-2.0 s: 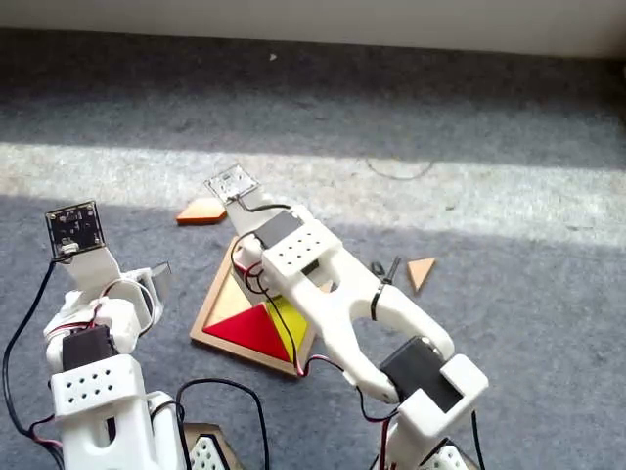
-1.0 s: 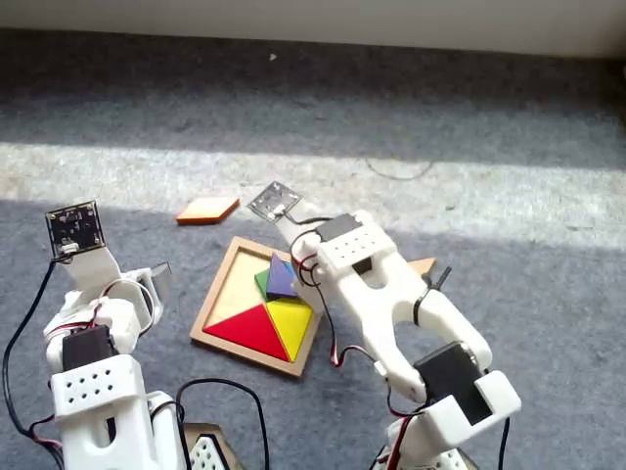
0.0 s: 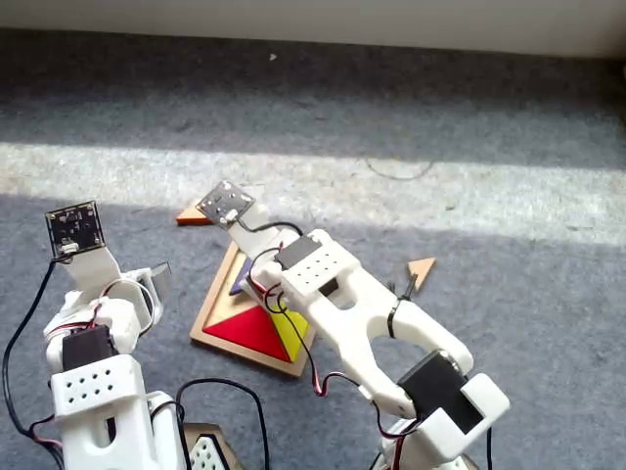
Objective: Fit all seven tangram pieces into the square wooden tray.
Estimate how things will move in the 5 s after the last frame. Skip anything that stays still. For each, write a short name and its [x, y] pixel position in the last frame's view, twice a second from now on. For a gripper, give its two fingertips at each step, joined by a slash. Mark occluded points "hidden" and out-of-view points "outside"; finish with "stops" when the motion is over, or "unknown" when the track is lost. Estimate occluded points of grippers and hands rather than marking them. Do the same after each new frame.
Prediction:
right gripper: [262, 286]/[276, 271] [259, 279]/[273, 264] [301, 273]/[317, 261] [343, 268]/[362, 258] [379, 263]/[400, 257] [401, 264]/[431, 264] [409, 268]/[448, 273] [397, 264]/[443, 272] [385, 259]/[434, 268] [384, 261]/[429, 269] [389, 264]/[425, 270]

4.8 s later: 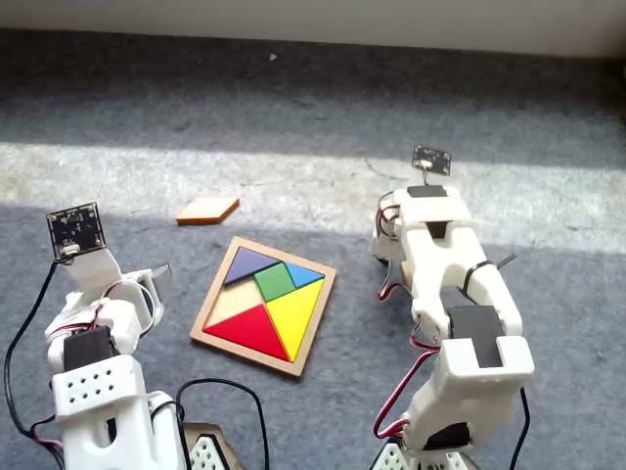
small tan triangle piece: [414, 271] [407, 270] [400, 268] [359, 277] hidden hidden hidden hidden hidden hidden hidden
right gripper: [388, 264]/[427, 271] [389, 262]/[422, 267] [389, 260]/[417, 263] [346, 276]/[372, 264] [319, 287]/[342, 272] [300, 296]/[322, 280] [284, 305]/[304, 287] [276, 310]/[296, 292] stops

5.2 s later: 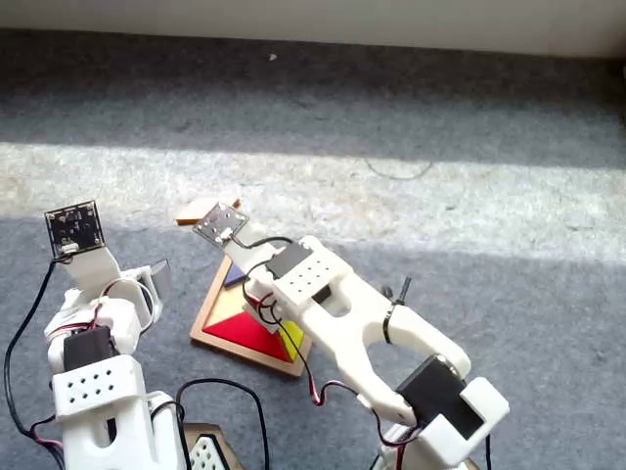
small tan triangle piece: hidden [284, 298] [274, 302] [263, 310] [257, 312] [244, 304] [236, 304] hidden hidden [245, 296] [244, 298]
right gripper: [273, 315]/[293, 295] [304, 293]/[321, 278] [289, 302]/[303, 287] [273, 312]/[286, 298] [265, 315]/[278, 301] [258, 308]/[271, 296] [255, 304]/[269, 292] [250, 305]/[264, 293] [245, 305]/[259, 294] [270, 295]/[285, 285] [257, 301]/[272, 291]

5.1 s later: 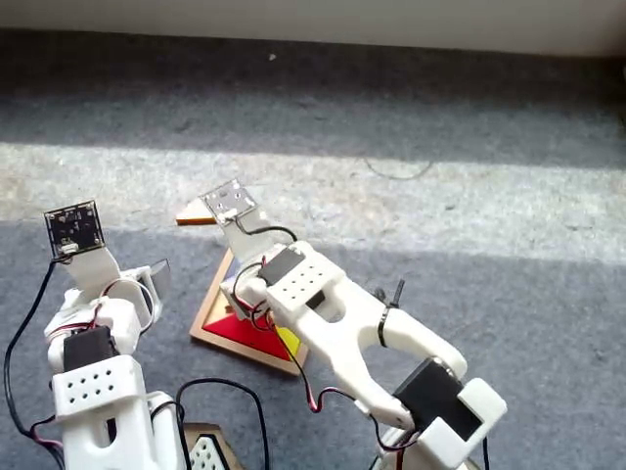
left gripper: [167, 261]/[125, 286] [167, 261]/[125, 286] [167, 261]/[125, 286] [167, 261]/[125, 286] [175, 257]/[131, 266] [188, 249]/[141, 233] [194, 240]/[156, 203] [202, 238]/[181, 189] [215, 239]/[198, 194] [212, 227]/[199, 194] [213, 214]/[198, 193]
right gripper: [252, 304]/[267, 293] [252, 312]/[267, 303] [296, 303]/[312, 294] [340, 294]/[357, 286] [371, 290]/[388, 285] [392, 291]/[409, 288] [407, 292]/[425, 290] stops

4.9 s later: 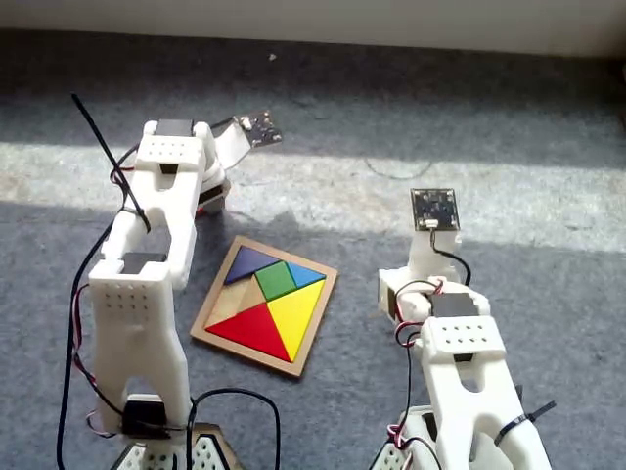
orange parallelogram piece: [204, 203] [206, 200] [206, 200] [203, 198] [201, 195] hidden hidden [189, 210] [201, 252] [221, 288] [231, 301]
left gripper: [213, 214]/[199, 193] [213, 214]/[196, 192] [215, 226]/[189, 191] [215, 226]/[186, 189] [208, 210]/[182, 181] [198, 199]/[178, 181] [198, 209]/[177, 192] [198, 218]/[177, 203] [213, 259]/[192, 246] [237, 291]/[214, 278] [254, 303]/[224, 289]

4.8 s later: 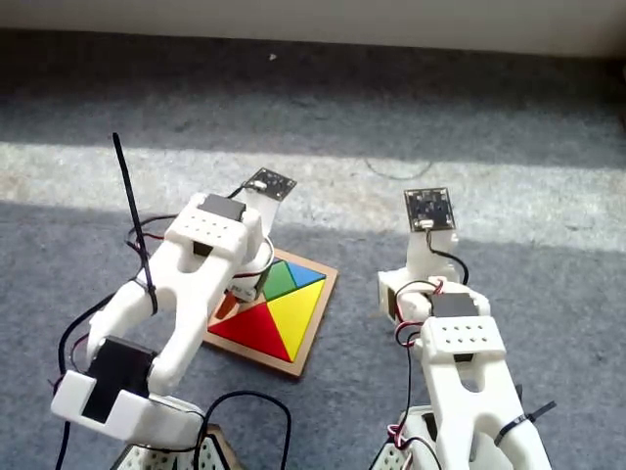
orange parallelogram piece: [234, 296] [228, 308] [222, 303] [221, 299] [226, 301] stops
left gripper: [250, 299]/[226, 286] [258, 309]/[222, 293] [240, 305]/[207, 291] [237, 287]/[210, 277] [229, 287]/[206, 279] [229, 296]/[211, 289] [238, 300]/[221, 293] [235, 300]/[218, 293] [209, 295]/[195, 290] [202, 284]/[189, 280] [192, 277]/[181, 274]
right gripper: [411, 293]/[428, 291] [411, 293]/[428, 291] [411, 293]/[428, 291] [411, 293]/[428, 291] [411, 293]/[428, 291] [411, 293]/[428, 291] [411, 293]/[428, 291] [411, 293]/[428, 291] [397, 275]/[411, 274] [399, 264]/[408, 264] [393, 262]/[400, 262]

